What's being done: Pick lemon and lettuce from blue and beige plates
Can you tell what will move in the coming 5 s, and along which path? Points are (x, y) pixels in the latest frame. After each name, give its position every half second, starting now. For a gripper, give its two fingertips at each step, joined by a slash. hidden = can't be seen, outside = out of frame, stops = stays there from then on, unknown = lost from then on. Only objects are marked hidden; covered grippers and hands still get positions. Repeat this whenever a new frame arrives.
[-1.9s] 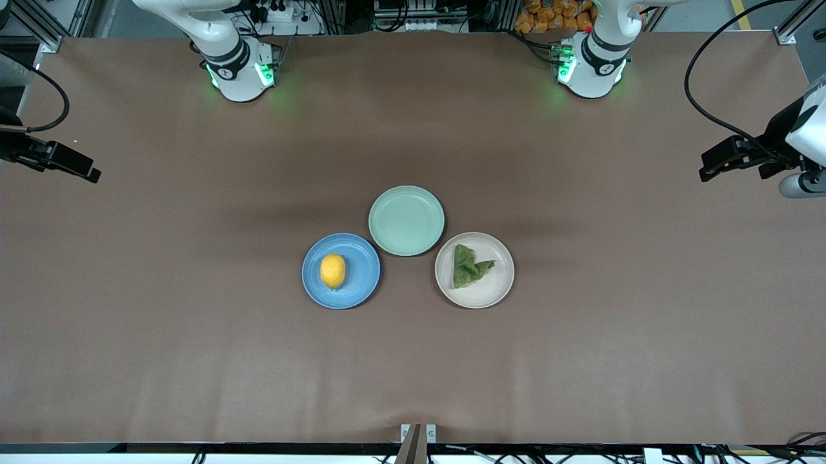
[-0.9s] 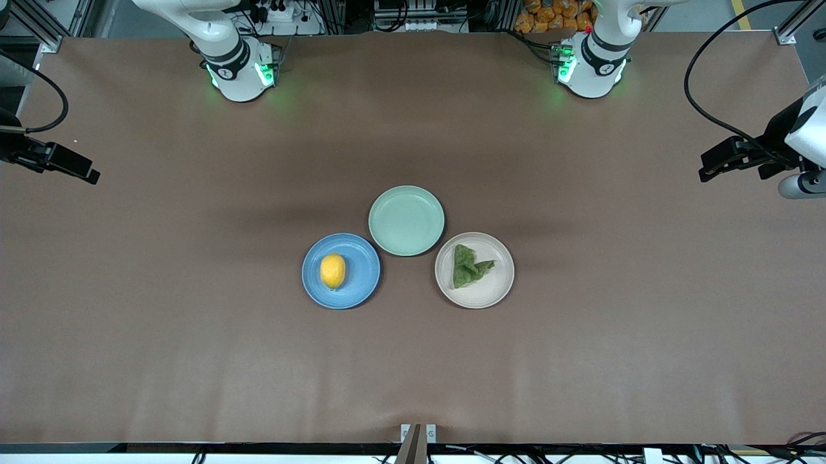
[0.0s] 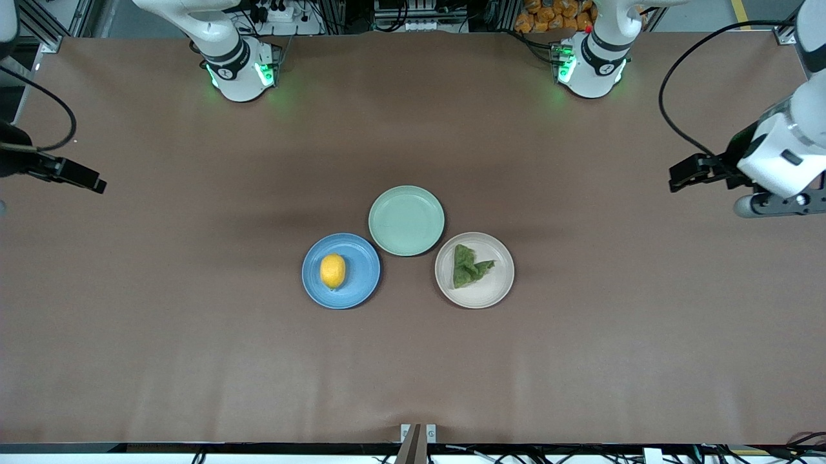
robot's left gripper: (673, 188)/(726, 184) (632, 200)/(682, 195) (570, 225)/(615, 219) (522, 249)/(563, 242) (489, 265)/(527, 260) (461, 264)/(496, 256) (449, 263)/(483, 258) (454, 268)/(488, 262) (455, 274)/(488, 267) (460, 275)/(480, 271) (471, 274)/(472, 274)
robot's right gripper: (56, 177)/(103, 188) (84, 188)/(128, 197) (105, 195)/(147, 203) (125, 202)/(168, 209) (167, 219)/(206, 230) (210, 238)/(247, 251) (238, 255)/(272, 269) (260, 263)/(293, 277) (290, 272)/(322, 285) (307, 267)/(339, 279) (314, 264)/(345, 274)

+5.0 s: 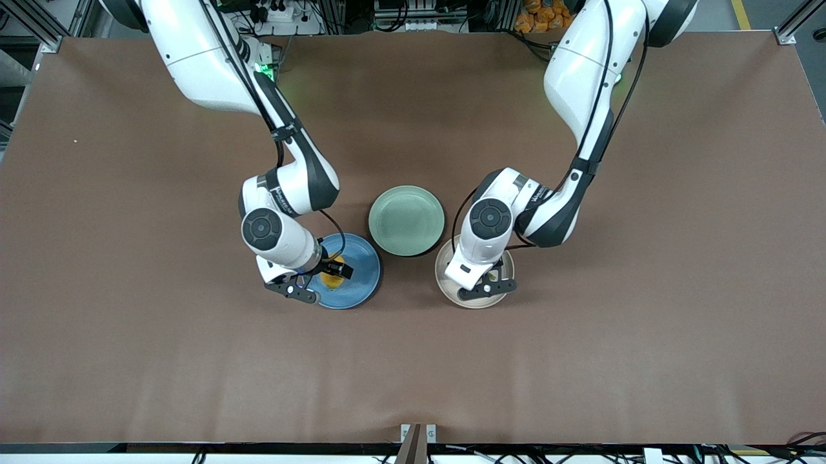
yellow lemon: (333, 271) (332, 271) (331, 271) (320, 268) (271, 262) (214, 264) (189, 268) (202, 272) (207, 273) stops
green lettuce leaf: hidden hidden hidden (600, 266) (656, 269) (627, 284) (600, 290) stops
robot's left gripper: (471, 274)/(472, 274) (491, 269)/(492, 268) (529, 277)/(530, 277) (595, 278)/(596, 278) (655, 280)/(656, 280) (653, 278)/(670, 281) (639, 269)/(681, 272) (633, 254)/(673, 255) (619, 231)/(658, 230) (604, 225)/(644, 226) (608, 222)/(648, 223)
robot's right gripper: (314, 264)/(345, 274) (321, 263)/(351, 272) (325, 265)/(345, 271) (318, 259)/(339, 266) (267, 256)/(291, 262) (203, 260)/(228, 264) (182, 265)/(206, 268) (194, 269)/(217, 272) (192, 269)/(221, 273) (180, 263)/(215, 267) (180, 250)/(217, 253)

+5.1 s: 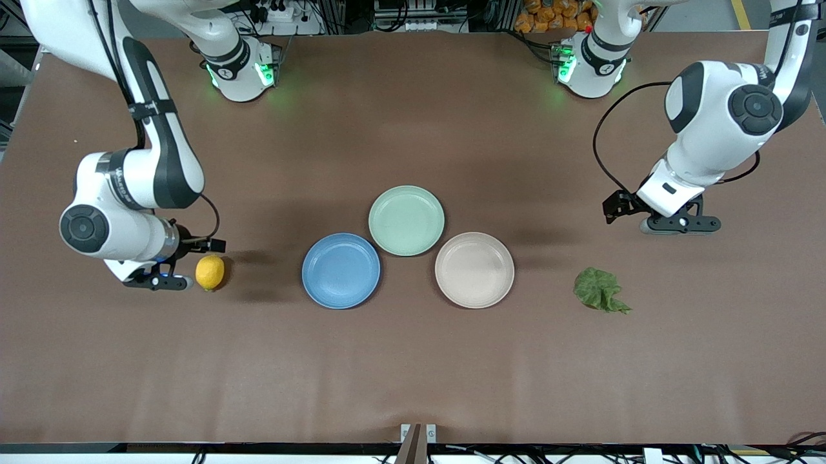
robot's left gripper: (609, 221)/(650, 222) (627, 210)/(672, 211) (650, 201)/(701, 202) (666, 174)/(720, 176) (678, 154)/(735, 155) (682, 153)/(739, 154) (685, 155)/(741, 155) (700, 159)/(756, 157) (701, 164)/(757, 162) (705, 166)/(760, 163) (714, 169)/(769, 165)
robot's right gripper: (183, 246)/(220, 248) (181, 228)/(219, 230) (170, 203)/(209, 205) (153, 176)/(195, 178) (122, 154)/(168, 155) (91, 151)/(141, 152) (87, 162)/(137, 164) (76, 171)/(127, 175) (69, 180)/(120, 184) stops

